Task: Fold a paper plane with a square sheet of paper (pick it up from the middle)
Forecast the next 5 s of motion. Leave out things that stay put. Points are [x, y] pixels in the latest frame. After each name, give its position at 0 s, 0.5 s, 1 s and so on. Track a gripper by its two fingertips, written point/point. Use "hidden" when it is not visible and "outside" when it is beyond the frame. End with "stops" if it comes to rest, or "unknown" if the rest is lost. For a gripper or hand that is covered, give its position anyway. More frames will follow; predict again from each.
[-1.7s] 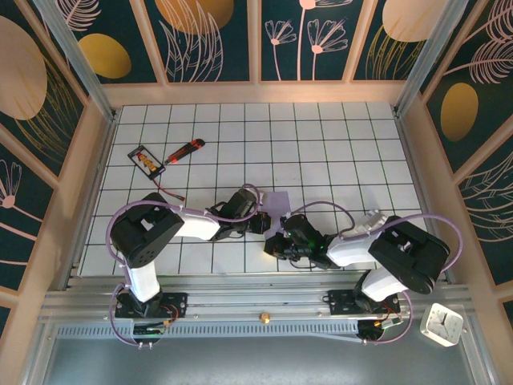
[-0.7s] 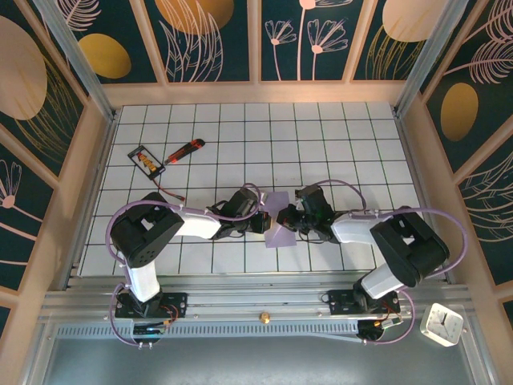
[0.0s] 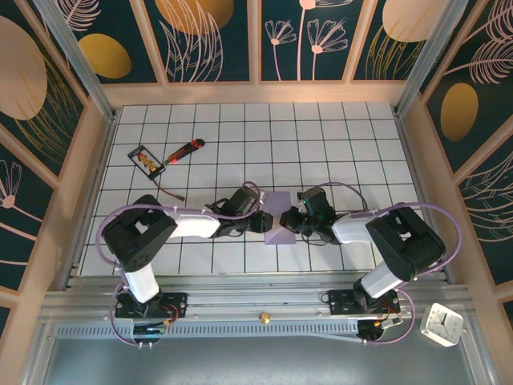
robot's left gripper: [262, 220]/[270, 222] [274, 230]/[275, 230] [280, 233]/[280, 233] [278, 235]/[278, 235] [269, 244]/[269, 244] [264, 245]/[265, 245] [269, 239]/[269, 239] stops
robot's right gripper: [281, 221]/[281, 222] [281, 221]/[281, 221] [280, 221]/[280, 221] [280, 221]/[280, 221] [279, 222]/[279, 222] [279, 222]/[279, 222] [279, 222]/[279, 222] [280, 217]/[280, 217] [275, 231]/[275, 231] [274, 232]/[274, 232] [281, 224]/[281, 224]

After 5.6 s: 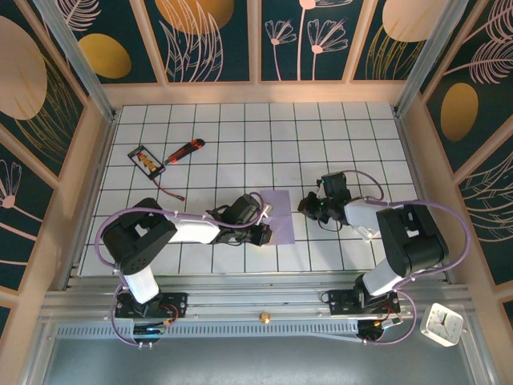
robot's left gripper: [268, 237]/[269, 237] [268, 237]/[269, 237] [268, 237]/[269, 237] [268, 237]/[268, 237] [268, 237]/[268, 237] [270, 222]/[273, 222] stops
robot's right gripper: [299, 209]/[299, 209] [277, 220]/[277, 220] [273, 229]/[273, 229] [276, 229]/[276, 229] [295, 213]/[296, 213] [292, 218]/[296, 219] [285, 241]/[293, 245] [282, 240]/[289, 244] [280, 238]/[287, 242] [278, 227]/[285, 231] [287, 231]/[287, 231]

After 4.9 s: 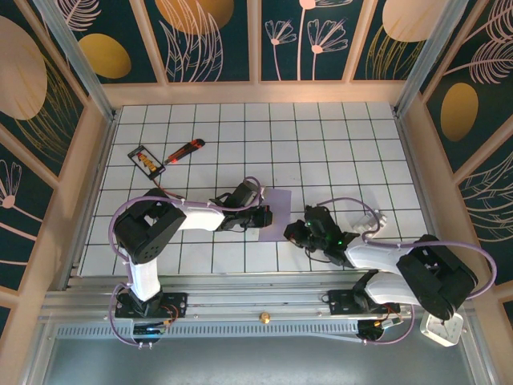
purple paper sheet: [276, 215] [294, 190] [270, 209] stops
robot's left gripper: [270, 220]/[270, 220] [252, 183]/[265, 181] [228, 184]/[238, 178] [250, 201]/[254, 199] [261, 199]/[264, 197] [261, 201]/[264, 201] [262, 200]/[265, 200] [266, 198]/[268, 198] stops
robot's right gripper: [285, 232]/[285, 232] [294, 204]/[294, 204] [274, 228]/[275, 228] [264, 240]/[264, 239] [260, 239]/[262, 238] [261, 241]/[265, 239] [262, 237]/[263, 236] [265, 228]/[266, 227] [269, 222]/[270, 221] [270, 220]/[272, 220] [273, 219]/[274, 219]

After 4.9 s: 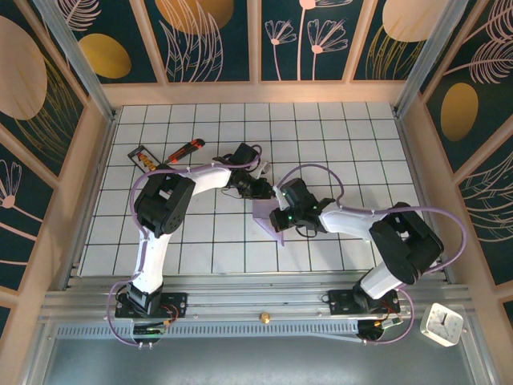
robot's left gripper: [266, 197]/[270, 197] [266, 197]/[270, 197] [266, 197]/[270, 197] [266, 197]/[270, 197] [266, 197]/[270, 197] [266, 197]/[270, 197] [266, 197]/[271, 197] [266, 197]/[271, 197] [266, 197]/[271, 197] [265, 191]/[274, 191] [249, 191]/[250, 191]

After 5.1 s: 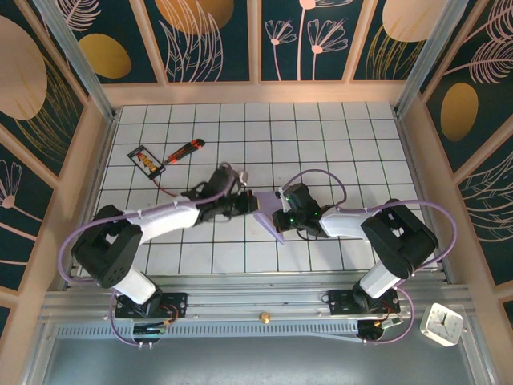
robot's left gripper: [256, 205]/[257, 204] [273, 232]/[273, 231] [277, 239]/[277, 238] [278, 238]/[278, 238] [277, 235]/[277, 235] [276, 236]/[277, 236] [277, 238]/[277, 237] [277, 243]/[277, 243] [273, 232]/[273, 232] stops

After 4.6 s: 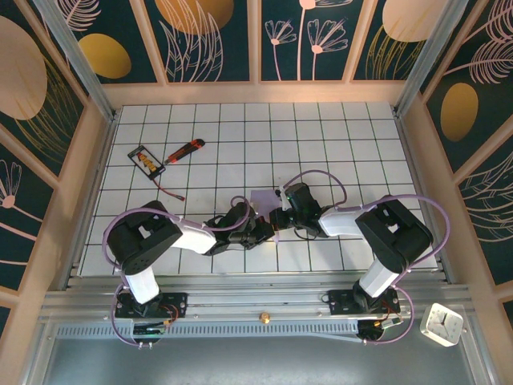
robot's left gripper: [274, 233]/[274, 232] [273, 236]/[274, 236] [278, 241]/[278, 241] [279, 242]/[279, 242] [257, 215]/[258, 214] [265, 214]/[265, 214] [260, 218]/[261, 218] stops
robot's right gripper: [272, 219]/[272, 219] [271, 219]/[272, 219] [271, 219]/[272, 219] [271, 219]/[272, 219] [271, 219]/[272, 219] [271, 219]/[272, 219] [271, 219]/[272, 219] [271, 219]/[272, 218] [276, 220]/[280, 219] [265, 236]/[265, 236] [266, 235]/[267, 235]

